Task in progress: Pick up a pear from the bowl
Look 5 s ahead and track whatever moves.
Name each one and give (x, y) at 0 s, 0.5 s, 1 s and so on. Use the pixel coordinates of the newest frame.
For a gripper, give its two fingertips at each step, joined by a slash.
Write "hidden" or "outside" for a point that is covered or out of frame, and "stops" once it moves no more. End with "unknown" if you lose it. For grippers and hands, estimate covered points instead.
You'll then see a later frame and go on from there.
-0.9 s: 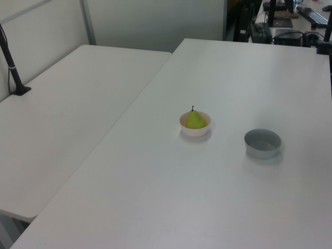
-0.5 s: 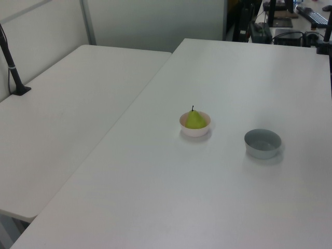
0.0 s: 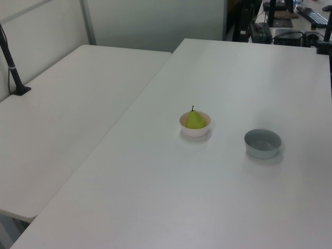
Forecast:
green pear: (196, 122) (196, 122) (196, 122) (196, 122) (196, 122) (196, 122) (195, 121) (199, 104) (212, 77) (235, 49) (248, 35)
gripper: (246, 32)/(242, 41) (242, 39)/(246, 48) (222, 59)/(223, 70) (204, 92)/(201, 105) (197, 106)/(194, 119) (198, 111)/(195, 124) (196, 116)/(194, 124) (197, 100)/(194, 108) (209, 75)/(207, 82) (238, 41)/(236, 47) (250, 31)/(251, 36)

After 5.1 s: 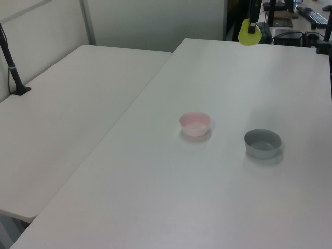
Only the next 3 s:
green pear: (250, 33) (242, 43) (234, 60) (229, 79) (228, 82) stops
gripper: (251, 28)/(251, 33) (244, 37)/(243, 43) (237, 55)/(236, 61) (232, 74)/(230, 80) (230, 77)/(229, 83) (232, 68)/(230, 77) (242, 46)/(238, 55)

